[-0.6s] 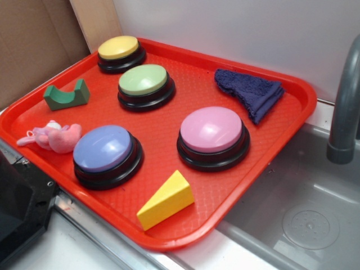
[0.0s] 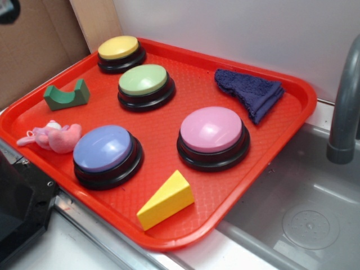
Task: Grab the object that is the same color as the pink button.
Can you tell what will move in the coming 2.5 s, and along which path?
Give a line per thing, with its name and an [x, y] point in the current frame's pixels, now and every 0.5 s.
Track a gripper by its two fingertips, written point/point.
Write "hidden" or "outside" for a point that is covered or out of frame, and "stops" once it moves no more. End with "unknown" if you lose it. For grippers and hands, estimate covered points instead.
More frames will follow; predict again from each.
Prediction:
pink plush bunny: [54, 138] [54, 136] [55, 134] [55, 131] [55, 127] [54, 123]
robot's right gripper: outside/[14, 11] [38, 67]/[36, 87] [56, 100]/[42, 126] [61, 120]/[46, 148] [66, 125]/[56, 151] [63, 127]/[59, 144]

